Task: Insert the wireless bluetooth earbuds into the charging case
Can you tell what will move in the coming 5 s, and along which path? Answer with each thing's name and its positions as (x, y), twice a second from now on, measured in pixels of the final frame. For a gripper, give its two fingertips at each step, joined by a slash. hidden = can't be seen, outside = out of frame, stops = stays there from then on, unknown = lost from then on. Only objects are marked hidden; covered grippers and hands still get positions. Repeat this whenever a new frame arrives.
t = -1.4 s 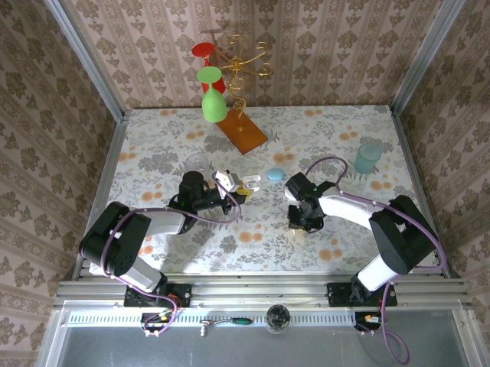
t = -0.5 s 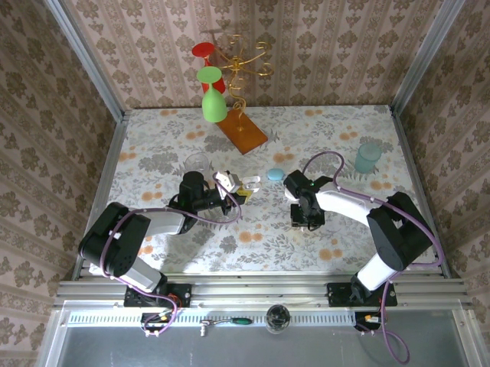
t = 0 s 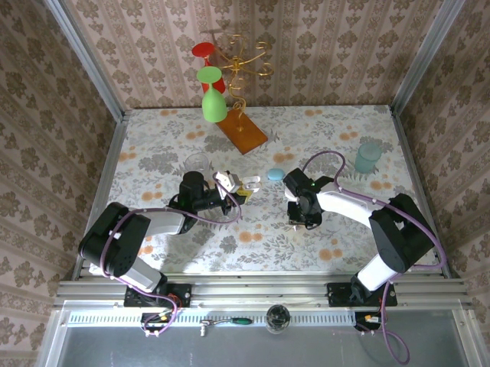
white earbud charging case: (251, 183) (251, 183) (251, 183) (253, 182) (262, 182) (269, 178) stops
white wireless earbud: (296, 228) (297, 227) (298, 227) (296, 223) (281, 174) (281, 172) (279, 172) (277, 173) (277, 174) stops
robot's left gripper: (249, 188)/(250, 191) (249, 188)/(250, 191) (249, 189)/(250, 191) (250, 188)/(251, 190) (259, 185)/(261, 188) (270, 184)/(271, 187) stops
robot's right gripper: (294, 222)/(301, 223) (294, 224)/(300, 225) (293, 221)/(300, 222) (292, 213)/(296, 213) (284, 176)/(287, 177) (284, 165)/(286, 166) (282, 168)/(284, 169) (281, 170)/(283, 171) (282, 171)/(288, 174) (284, 174)/(286, 175) (277, 175)/(279, 177)

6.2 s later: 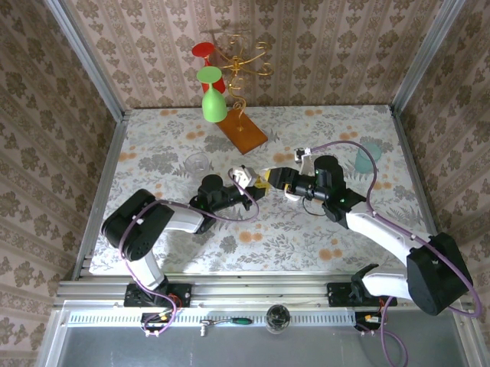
white earbud charging case: (266, 174) (263, 180) (266, 189) (262, 188) (264, 200) (264, 206) (271, 199) (272, 193) (266, 203) stops
robot's left gripper: (267, 180)/(269, 183) (261, 183)/(263, 186) (261, 190)/(262, 193) (257, 189)/(259, 192) (262, 202)/(262, 206) (263, 207)/(263, 211) (263, 202)/(262, 214) (246, 186)/(253, 212) (243, 187)/(251, 213) (240, 188)/(250, 214) (189, 168)/(214, 184)
robot's right gripper: (266, 174)/(274, 177) (267, 165)/(278, 167) (263, 177)/(279, 178) (268, 187)/(284, 186) (278, 208)/(285, 193) (270, 213)/(272, 202) (269, 210)/(269, 206) (271, 191)/(273, 190) (267, 205)/(270, 205) (272, 191)/(283, 192) (309, 168)/(336, 165)

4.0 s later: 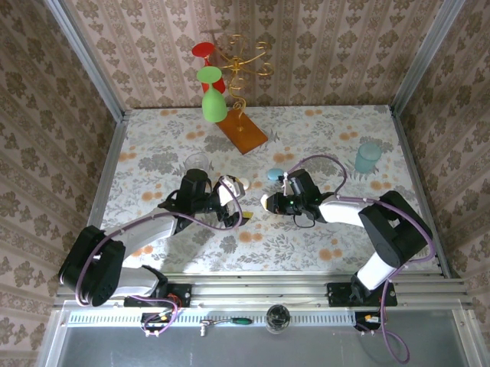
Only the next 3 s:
robot's left gripper: (243, 187)/(251, 213) (240, 188)/(250, 214) (188, 168)/(213, 183) (147, 183)/(175, 184) (146, 173)/(172, 172) stops
robot's right gripper: (267, 205)/(270, 205) (272, 191)/(284, 192) (309, 168)/(337, 165) (332, 174)/(360, 175) (327, 171)/(353, 171) stops

